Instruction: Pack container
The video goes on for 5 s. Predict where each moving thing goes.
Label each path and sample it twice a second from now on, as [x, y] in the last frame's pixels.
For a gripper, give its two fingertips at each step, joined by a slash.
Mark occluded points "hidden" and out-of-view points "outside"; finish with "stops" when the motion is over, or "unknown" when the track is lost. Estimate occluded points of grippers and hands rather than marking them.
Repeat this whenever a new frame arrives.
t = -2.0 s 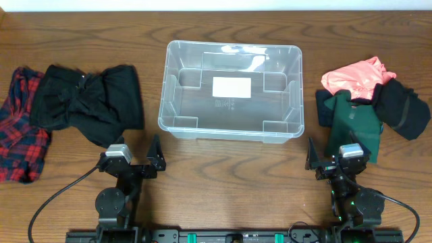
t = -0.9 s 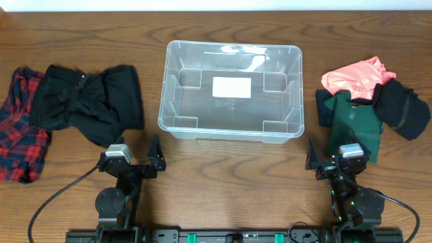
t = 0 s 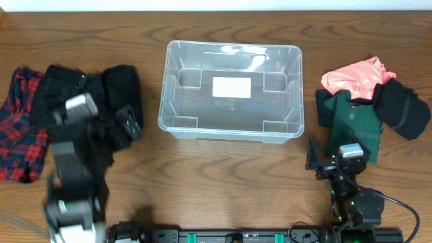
black bundled garment: [89, 103] [89, 103] [89, 103] [89, 103] [89, 103] [89, 102] [91, 95] [106, 67] [112, 64] [185, 66] [200, 77]
robot's left gripper: [94, 118]/[129, 105] [104, 93]/[137, 83] [109, 94]/[140, 88] [107, 90]/[138, 85] [112, 95]/[142, 92] [125, 93]/[126, 93] [115, 82]/[116, 82] [91, 54]/[91, 54] [101, 29]/[102, 29] [177, 42]/[178, 42] [199, 55]/[200, 55]

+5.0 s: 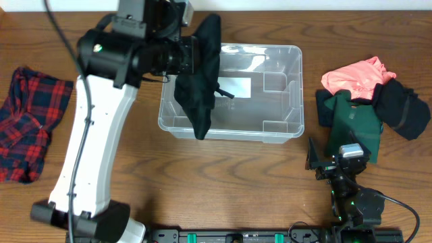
black bundled garment: [200, 77] [190, 84] [191, 85] [239, 101] stops
robot's left gripper: [199, 55]/[200, 55] [190, 62]/[191, 62] [186, 60]/[196, 61] [212, 53]/[223, 55] [143, 55]/[156, 54] [60, 84]/[84, 75] [68, 92]/[88, 80] [62, 92]/[81, 77] [61, 91]/[81, 77] [56, 93]/[64, 87] [62, 94]/[62, 94]

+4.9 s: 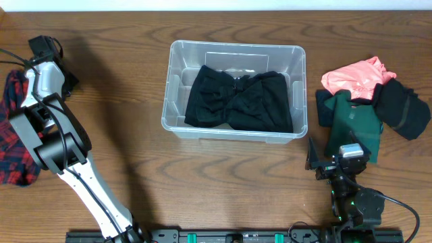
red plaid shirt: [26, 127] [47, 108] [70, 90] [96, 75] [136, 70] [183, 62] [214, 54] [204, 56] [194, 58] [190, 60] [190, 61]
robot's left gripper: [60, 93]/[60, 92] [62, 69]/[62, 68] [65, 30]/[65, 29] outside outside outside outside/[207, 0] [204, 0]/[205, 0] [201, 2]/[202, 2] outside outside

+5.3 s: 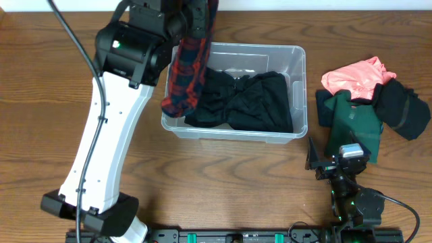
red plaid shirt: [190, 62] [211, 65] [206, 73] [198, 83] [217, 92] [239, 94] stops
robot's left gripper: outside [217, 12]/[218, 13] [202, 15]/[203, 15] [192, 17]/[193, 17] [230, 34]/[246, 41] [235, 42]/[251, 49] [168, 46]/[190, 48] [215, 76]/[233, 82] [218, 97]/[234, 102] [220, 103]/[235, 107] [208, 74]/[233, 80]

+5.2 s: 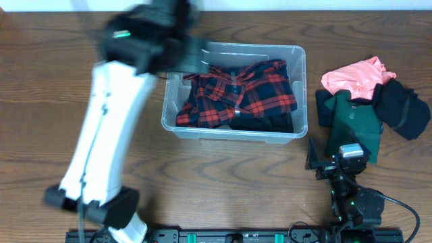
green folded garment: [353, 128] [353, 128] [353, 128] [353, 128] [353, 128] [353, 128] [353, 127] [353, 127] [353, 126] [354, 118] [355, 108]
robot's left gripper: [164, 52]/[200, 55] [48, 58]/[88, 41] [36, 62]/[76, 43] stops
robot's right gripper: [311, 137]/[349, 132] [311, 137]/[349, 132] [311, 136]/[349, 132] [315, 128]/[355, 120] [331, 106]/[368, 110] [371, 125]/[396, 153] [367, 142]/[382, 166] [363, 148]/[374, 163] [362, 146]/[373, 161] [363, 149]/[363, 149] [367, 111]/[367, 111]

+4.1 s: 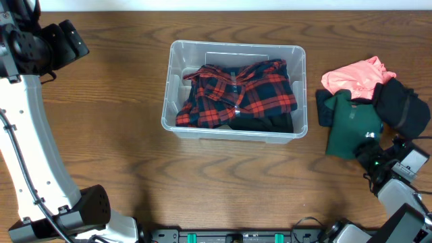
green folded garment: [353, 126] [354, 116] [355, 106] [352, 81] [277, 52] [239, 53] [211, 61] [197, 69] [203, 77] [208, 84] [208, 84]
robot's right gripper: [363, 147]/[371, 156] [361, 147]/[361, 147] [367, 104]/[367, 104] [359, 62]/[359, 62] [279, 27]/[279, 27] [196, 43]/[196, 43] [189, 59]/[189, 59] [208, 49]/[208, 49] [209, 59]/[210, 53] [225, 62]/[239, 46] [207, 72]/[233, 50]

